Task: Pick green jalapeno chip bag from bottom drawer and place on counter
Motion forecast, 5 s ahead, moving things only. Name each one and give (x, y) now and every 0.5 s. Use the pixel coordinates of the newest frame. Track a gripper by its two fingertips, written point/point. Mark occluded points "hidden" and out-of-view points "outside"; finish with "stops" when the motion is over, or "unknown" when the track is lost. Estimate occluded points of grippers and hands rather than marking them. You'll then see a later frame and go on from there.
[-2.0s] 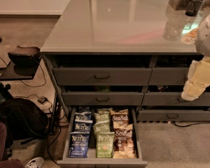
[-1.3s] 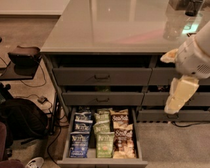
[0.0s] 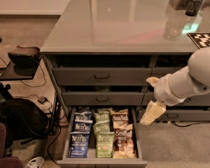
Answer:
robot gripper with yellow fingers: (142, 123)/(147, 80) (138, 128)/(142, 87) (135, 134)/(137, 95) (134, 139)/(134, 99) (127, 147)/(126, 108) (119, 155)/(118, 118) (113, 157)/(116, 124) (111, 158)/(114, 126) (109, 155)/(113, 126) (108, 156)/(113, 128) (105, 158)/(111, 131)

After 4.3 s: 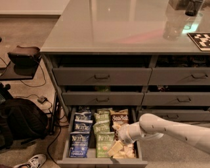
green jalapeno chip bag: (105, 145) (105, 145) (105, 145) (105, 145) (105, 145) (105, 145) (104, 145) (102, 146) (101, 147) (105, 146) (109, 143)
robot gripper with yellow fingers: (109, 155)/(113, 126) (106, 157)/(112, 130) (103, 158)/(110, 133) (101, 158)/(109, 134) (100, 157)/(109, 134) (101, 155)/(108, 135) (99, 154)/(107, 135) (98, 151)/(104, 136) (98, 150)/(102, 138) (103, 147)/(106, 142) (110, 141)/(112, 138)

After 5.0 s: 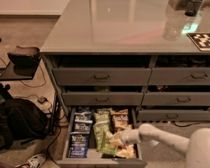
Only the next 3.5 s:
green jalapeno chip bag: (109, 143) (115, 127) (118, 115) (121, 112) (125, 109) (125, 101) (125, 91) (127, 84)
robot gripper with yellow fingers: (110, 141)/(112, 138) (116, 126)/(118, 123) (121, 114)/(123, 110) (126, 111)/(128, 105) (131, 107)/(132, 100) (131, 100)/(134, 92) (133, 90)/(135, 82) (135, 84)/(137, 76)

